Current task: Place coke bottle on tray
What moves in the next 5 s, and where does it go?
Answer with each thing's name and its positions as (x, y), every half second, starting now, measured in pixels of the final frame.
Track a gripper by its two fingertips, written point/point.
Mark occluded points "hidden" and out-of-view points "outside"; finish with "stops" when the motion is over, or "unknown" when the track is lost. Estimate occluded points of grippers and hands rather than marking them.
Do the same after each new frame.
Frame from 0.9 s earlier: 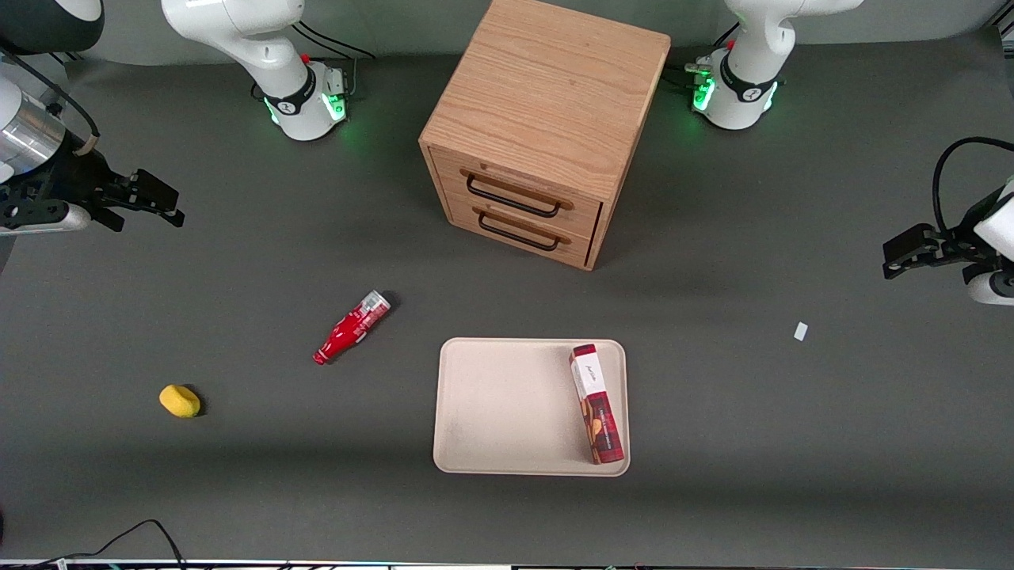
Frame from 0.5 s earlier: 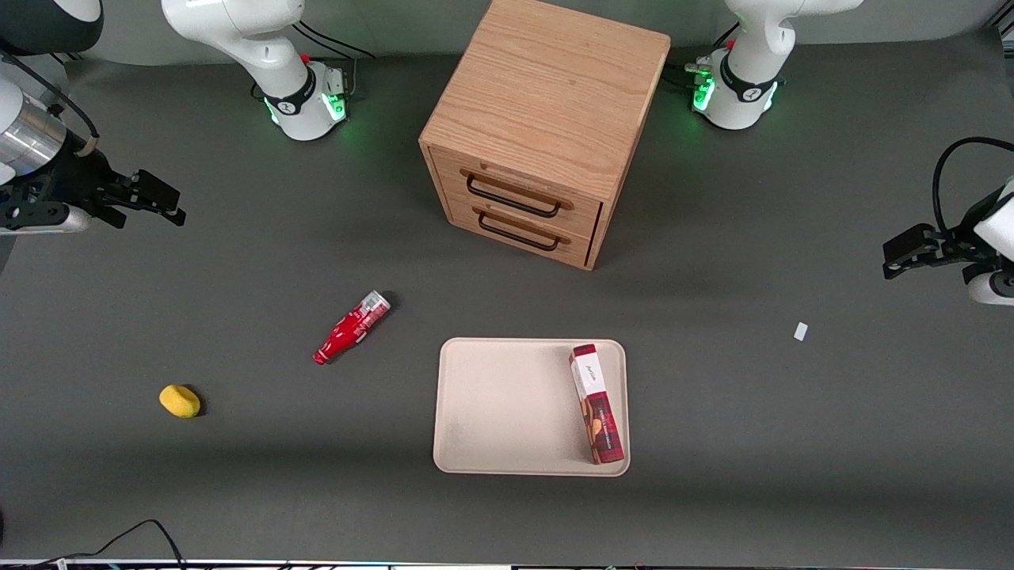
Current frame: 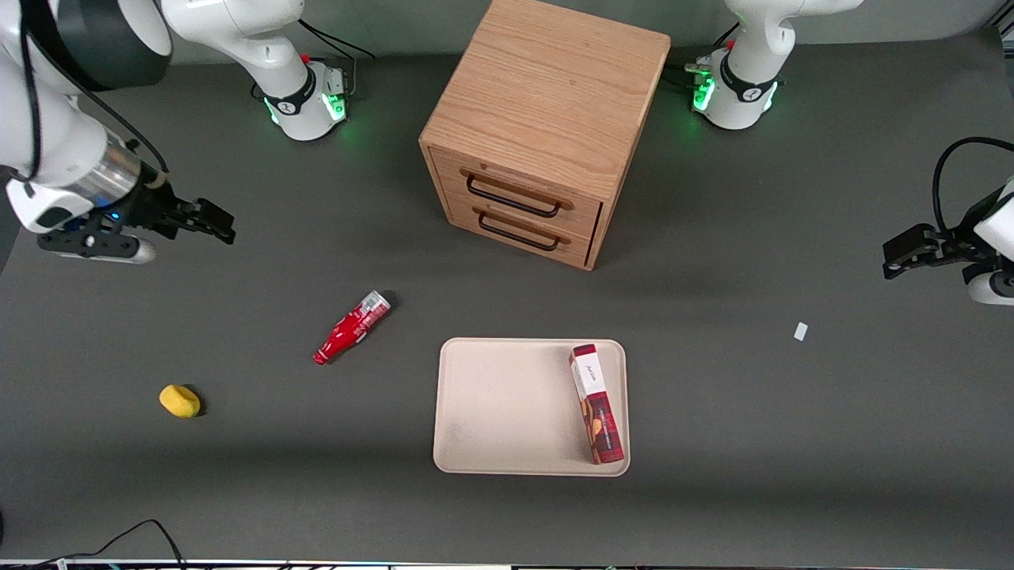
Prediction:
red coke bottle: (353, 326) (353, 326) (353, 326) (353, 326) (354, 327) (357, 330) (352, 335) (325, 343) (351, 363) (427, 400) (454, 404)
gripper: (178, 235)/(231, 240) (241, 267)/(286, 285) (301, 303)/(337, 329) (337, 315)/(366, 341) (345, 318)/(371, 344) (352, 324)/(368, 340) (348, 329)/(365, 344) (318, 335)/(341, 351) (331, 356)/(362, 361) (419, 403)/(448, 397) (444, 404)/(469, 399)

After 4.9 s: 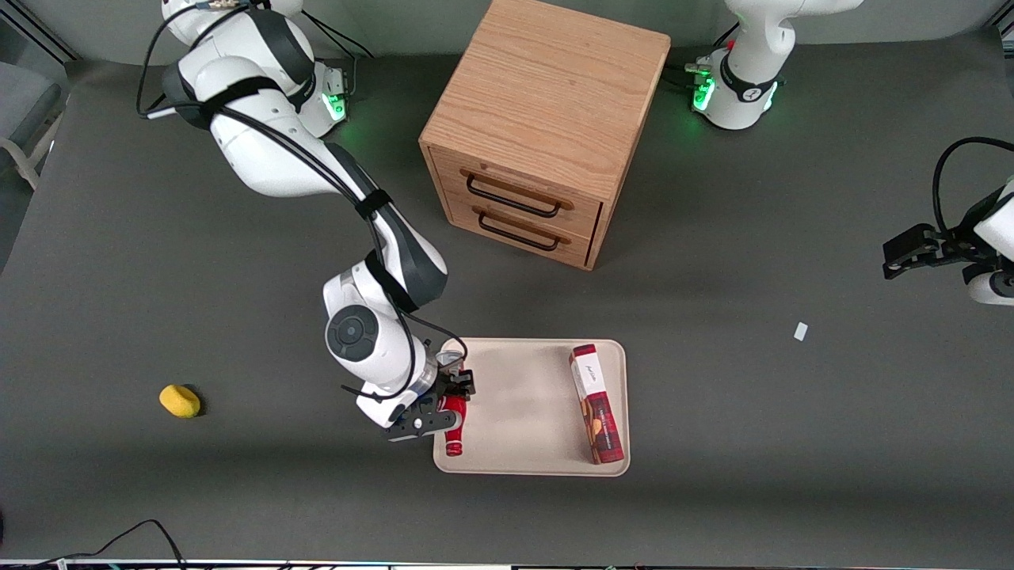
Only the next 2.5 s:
red coke bottle: (453, 404) (459, 404) (470, 404) (482, 403) (495, 401) (505, 401)
gripper: (441, 402)/(467, 396) (447, 406)/(472, 401) (439, 412)/(480, 404) (389, 415)/(435, 410) (225, 354)/(281, 355) (131, 275)/(190, 276)

